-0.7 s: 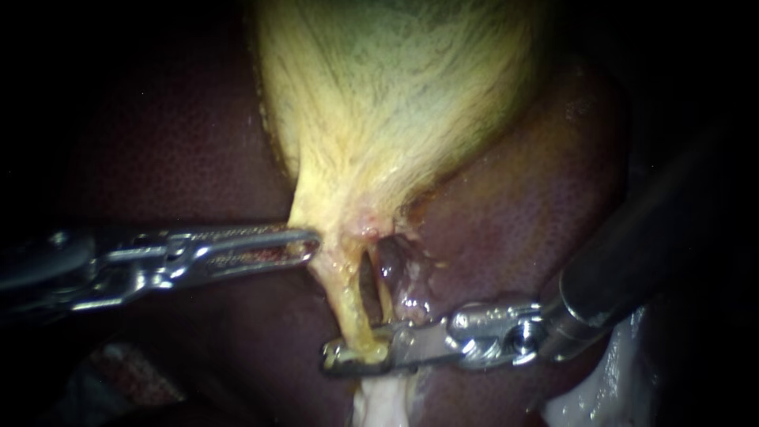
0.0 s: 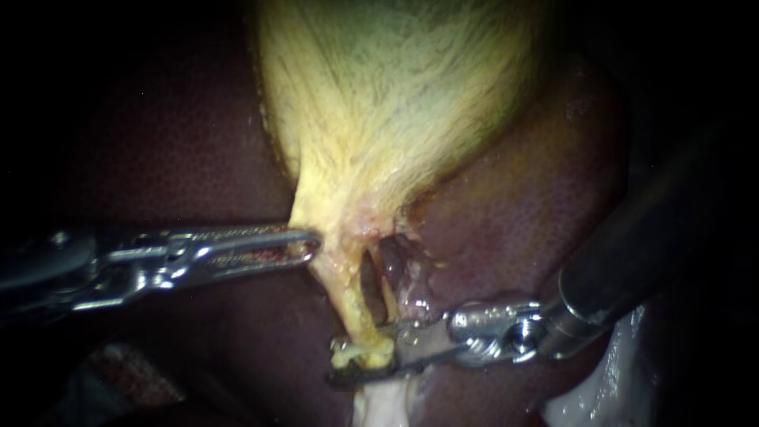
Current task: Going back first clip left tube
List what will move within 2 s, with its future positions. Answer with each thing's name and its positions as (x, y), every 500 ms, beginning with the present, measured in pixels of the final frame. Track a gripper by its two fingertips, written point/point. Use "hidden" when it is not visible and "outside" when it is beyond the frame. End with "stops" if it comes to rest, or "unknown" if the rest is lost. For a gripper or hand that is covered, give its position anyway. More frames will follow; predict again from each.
small pale surgical clip: (359, 355) (359, 338) stops
left gripper: (320, 240)/(315, 253) (320, 242)/(315, 255) (318, 239)/(314, 252) (319, 233)/(315, 247) (346, 233)/(342, 246)
right gripper: (332, 348)/(328, 380) (350, 292)/(346, 359) (402, 266)/(401, 338) (446, 238)/(449, 318) (463, 227)/(468, 310)

